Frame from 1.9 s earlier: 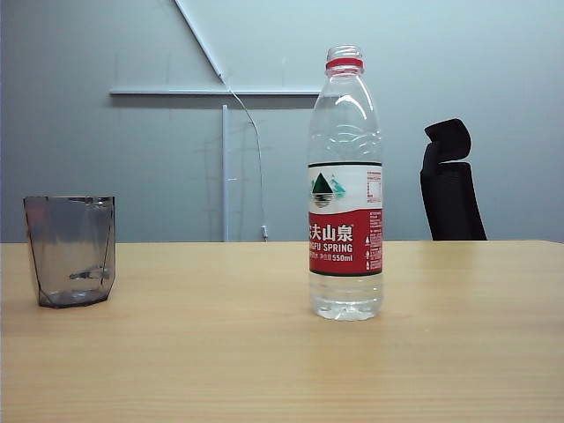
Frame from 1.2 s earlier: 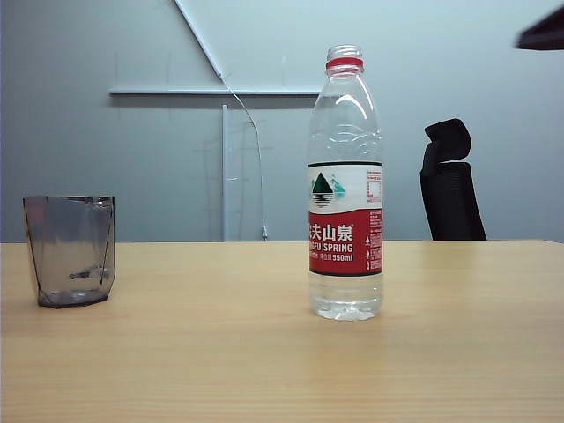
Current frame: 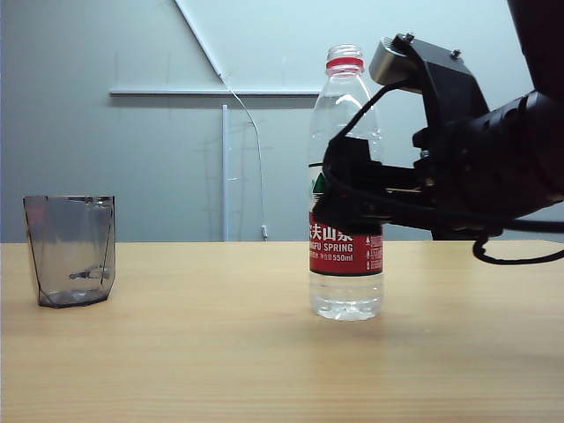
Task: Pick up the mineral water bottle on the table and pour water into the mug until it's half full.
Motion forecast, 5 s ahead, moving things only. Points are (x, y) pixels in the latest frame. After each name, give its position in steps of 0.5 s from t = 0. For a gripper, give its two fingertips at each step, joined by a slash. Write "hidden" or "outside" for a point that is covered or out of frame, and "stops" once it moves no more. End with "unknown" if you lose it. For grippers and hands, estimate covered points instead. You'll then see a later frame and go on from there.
clear water bottle with red label: (345, 185) (339, 185) (338, 186) (301, 168) (236, 148) (181, 176) (185, 178) (186, 169) (185, 174) (190, 166) (191, 161)
robot's right gripper: (318, 212)/(395, 215) (288, 216)/(363, 219) (303, 211)/(369, 216) (306, 211)/(351, 211) (227, 180)/(260, 169) (182, 216)/(207, 193) (198, 211)/(213, 181) (205, 198)/(214, 165) (210, 200)/(212, 165) (213, 186)/(213, 150) (216, 179)/(213, 144)

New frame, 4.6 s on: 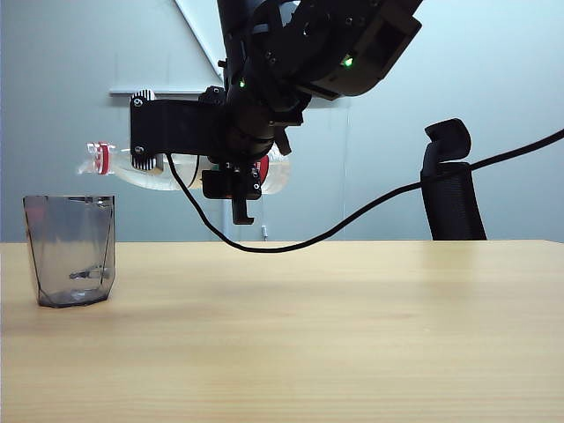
clear water bottle with red label: (191, 164) (191, 160) (196, 158) (201, 158) (200, 157) (200, 156) (200, 155) (200, 159) (205, 154) (226, 141) (270, 149)
robot's right gripper: (216, 186)/(214, 150) (216, 179)/(214, 144) (219, 177)/(216, 141) (226, 177)/(222, 142) (226, 176)/(222, 141) (226, 176)/(222, 140) (226, 175)/(222, 140) (224, 175)/(224, 140) (214, 188)/(235, 161) (218, 149)/(249, 151) (271, 152)/(302, 160)

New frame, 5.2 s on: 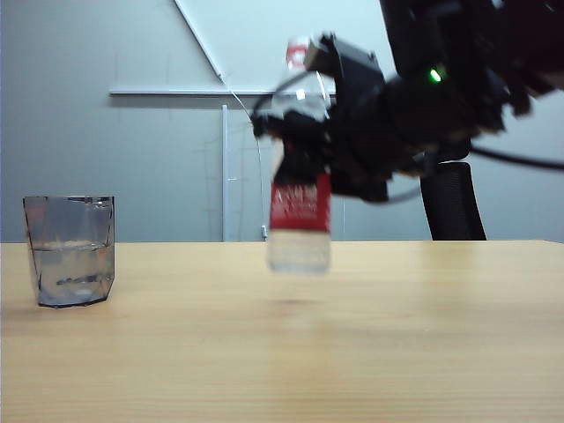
clear water bottle with red label: (300, 158) (302, 179) (288, 184) (284, 185) stops
robot's right gripper: (279, 180)/(311, 187) (281, 207)/(313, 212) (254, 207)/(310, 215) (245, 142)/(314, 161) (261, 14)/(329, 50) outside outside outside outside outside outside

